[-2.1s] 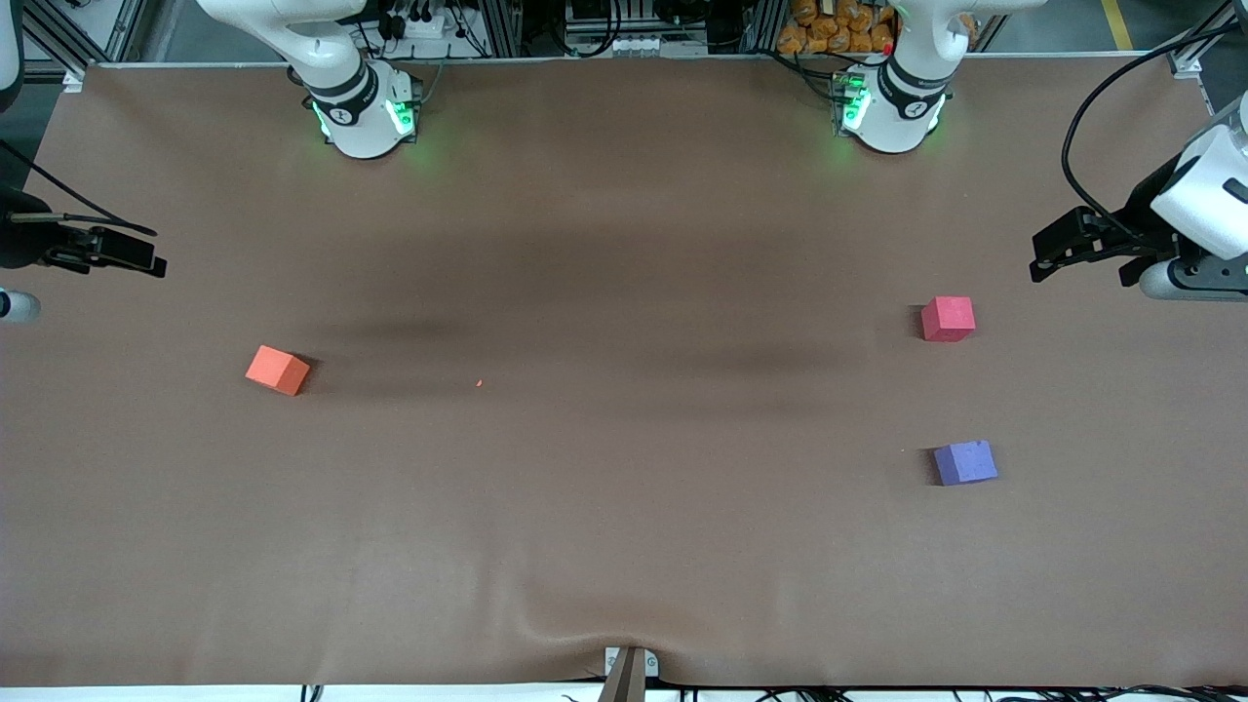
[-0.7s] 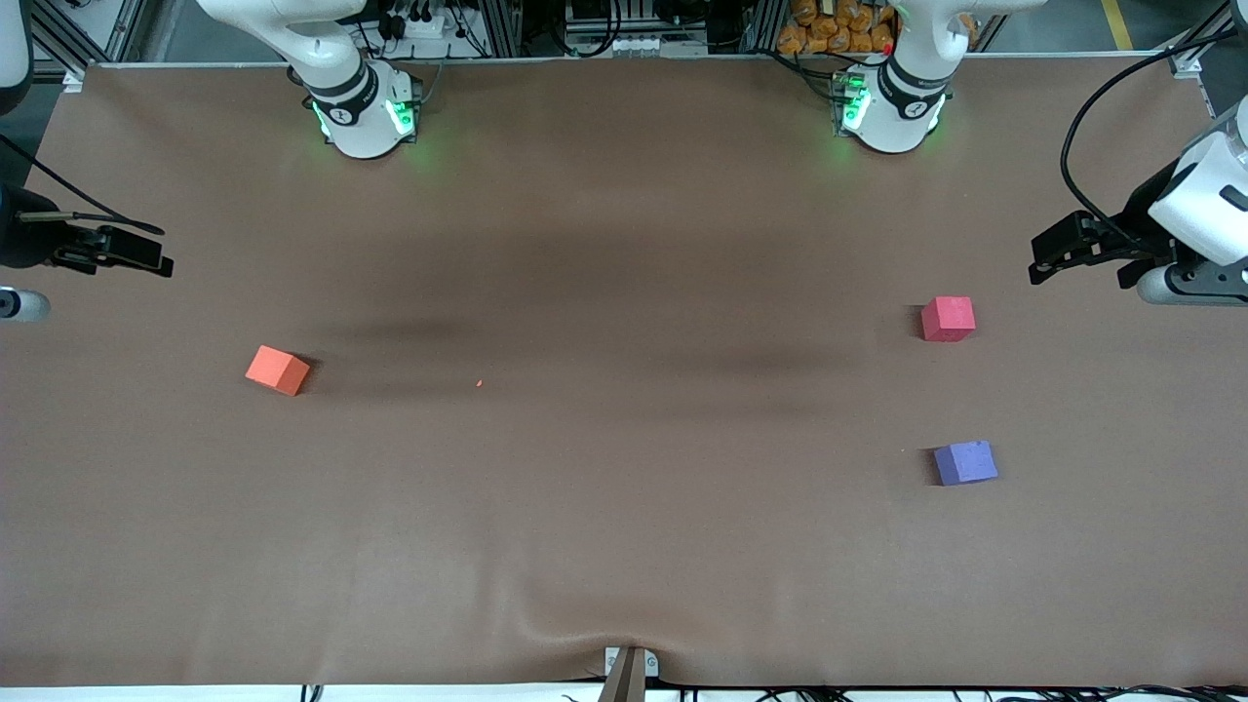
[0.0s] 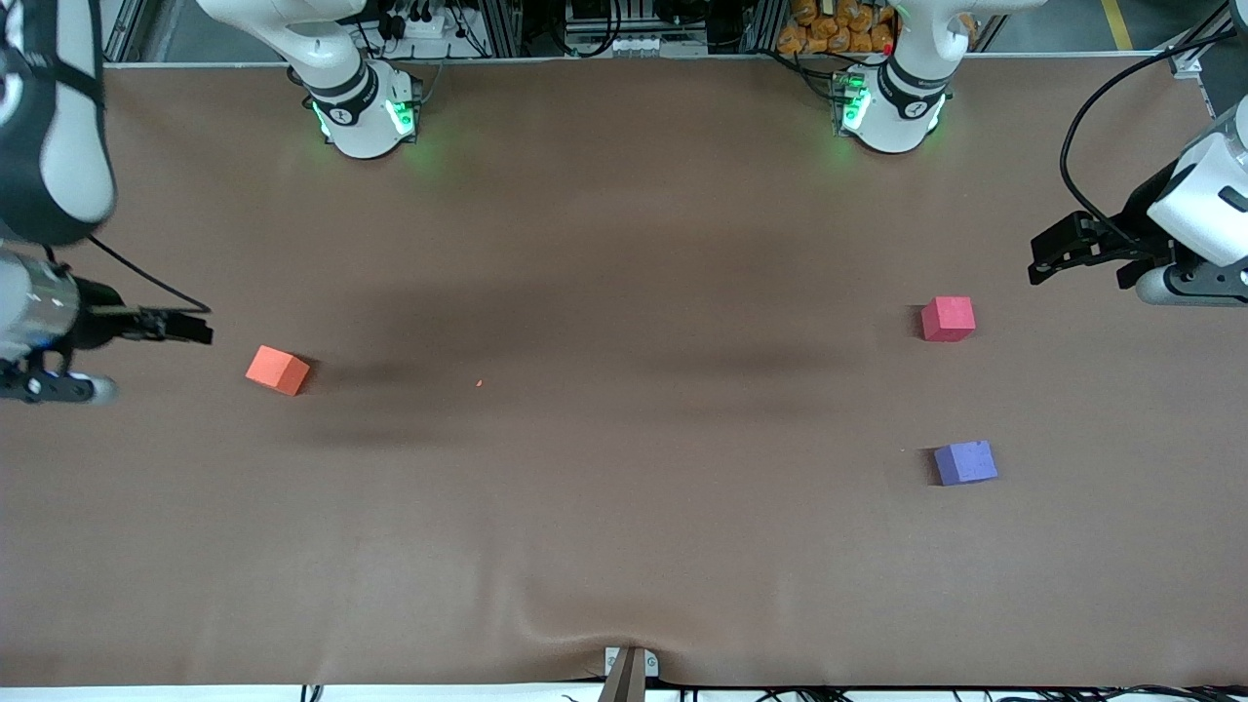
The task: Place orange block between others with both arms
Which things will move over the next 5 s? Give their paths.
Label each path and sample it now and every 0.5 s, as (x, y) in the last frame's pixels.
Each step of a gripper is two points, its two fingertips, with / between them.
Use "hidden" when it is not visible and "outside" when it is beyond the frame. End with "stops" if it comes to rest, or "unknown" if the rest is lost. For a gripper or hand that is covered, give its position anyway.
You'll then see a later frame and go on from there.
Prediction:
orange block: (277, 371) (277, 371) (277, 371) (277, 371) (277, 371) (277, 371) (277, 371) (282, 371) (332, 384) (384, 397) (489, 373)
robot's left gripper: (1034, 278)/(1115, 281) (1034, 278)/(1115, 281) (1034, 278)/(1115, 281) (1034, 278)/(1115, 281) (1034, 278)/(1115, 281) (1043, 281)/(1124, 282) (1042, 284)/(1121, 285) (1042, 284)/(1121, 285) (1041, 284)/(1121, 285) (1039, 284)/(1119, 285) (1055, 326)/(1133, 324)
robot's right gripper: (143, 333)/(208, 336) (186, 368)/(245, 372) (215, 388)/(268, 396) (226, 378)/(274, 389) (245, 374)/(289, 387) (254, 371)/(298, 384) (261, 367)/(302, 380) (273, 367)/(302, 377) (283, 396)/(312, 404) (375, 401)/(407, 403) (477, 377)/(510, 376)

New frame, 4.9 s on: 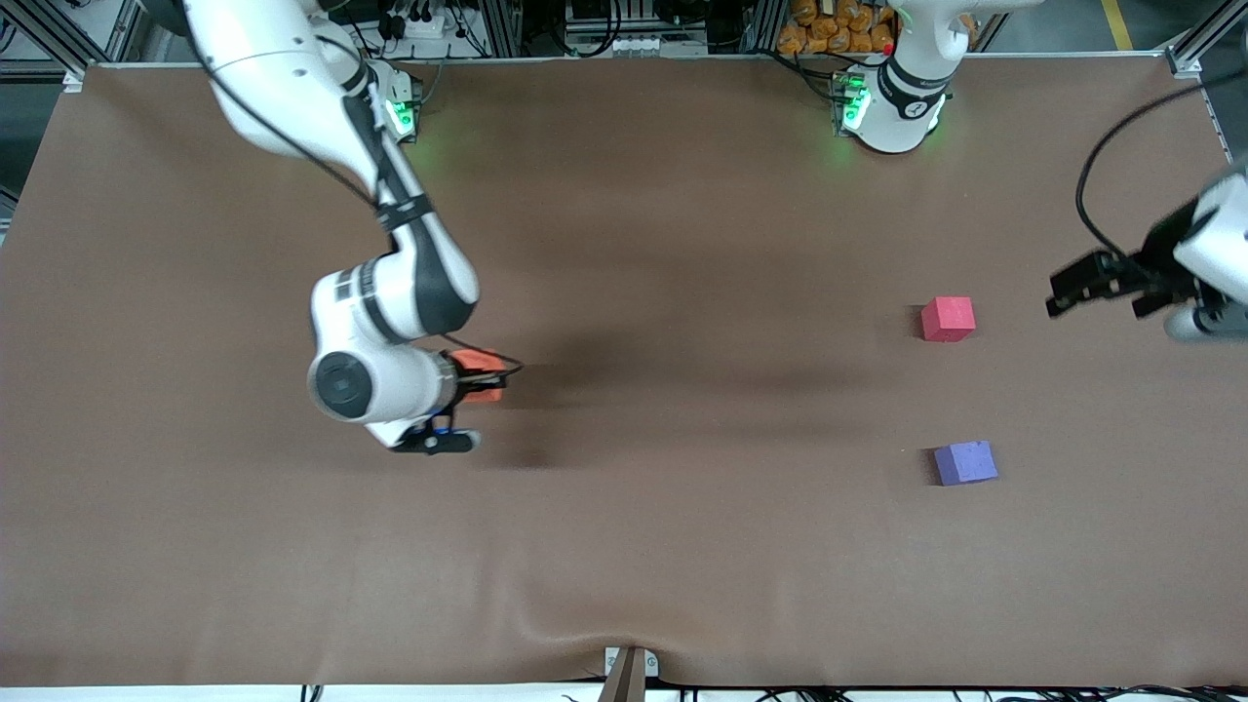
orange block: (478, 376) (576, 343) (608, 331) (626, 326) (634, 330) (634, 330) (634, 331) hidden (639, 334) (716, 375) (866, 404)
robot's left gripper: (1053, 313)/(1131, 312) (1044, 392)/(1103, 387) (952, 418)/(1007, 414) (811, 388)/(867, 387) (748, 357)/(803, 357) (691, 337)/(743, 330) (611, 331)/(657, 315) (610, 343)/(654, 326) (626, 345)/(654, 335) (703, 394)/(730, 381) (863, 425)/(892, 416)
robot's right gripper: (467, 380)/(499, 379) (565, 350)/(596, 346) (595, 334)/(627, 331) (613, 327)/(647, 323) (599, 343)/(649, 337) (519, 367)/(574, 366) (376, 347)/(440, 347) (239, 321)/(312, 319) (151, 296)/(226, 295) (103, 281)/(178, 282) (100, 281)/(173, 282)

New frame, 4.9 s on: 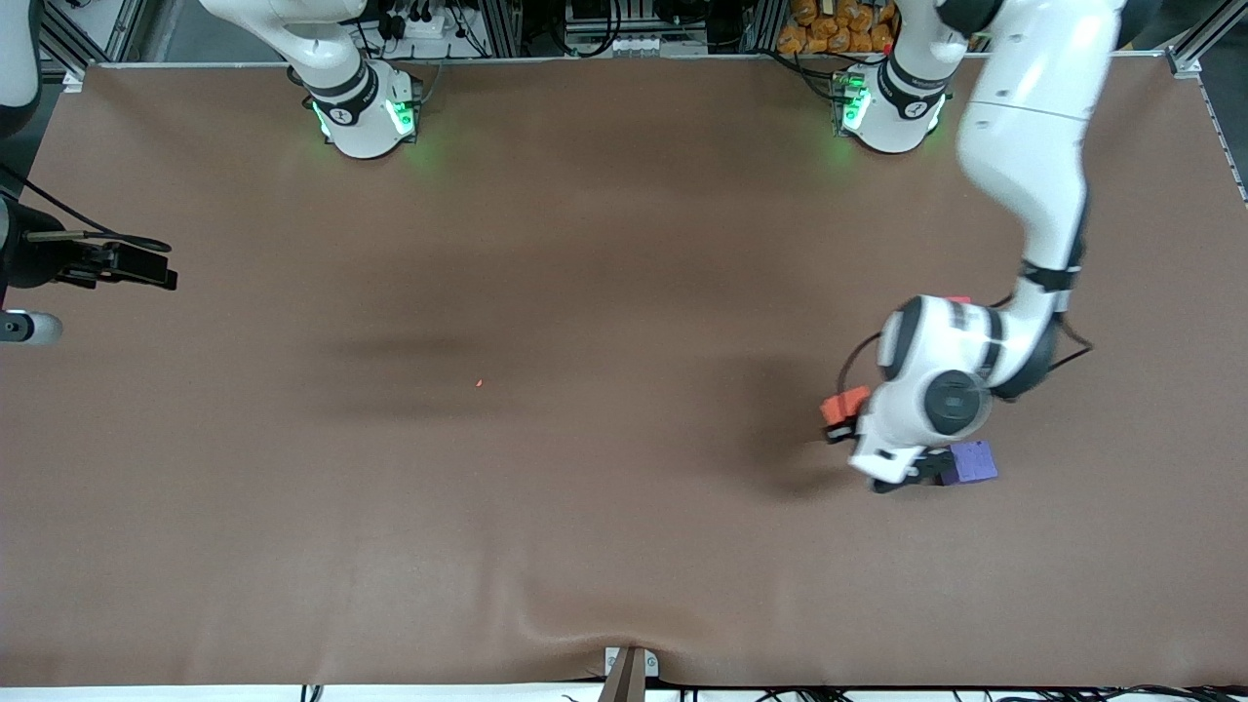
orange block: (848, 411) (915, 384) (936, 382) (955, 382) stops
robot's left gripper: (834, 430)/(862, 419) (898, 400)/(928, 395) (944, 392)/(974, 390) (938, 394)/(968, 394) (937, 395)/(966, 397) (928, 397)/(978, 399) (956, 393)/(1012, 392) (987, 357)/(1052, 357) (1020, 322)/(1093, 323) (1057, 291)/(1136, 294) (1079, 255)/(1162, 261)

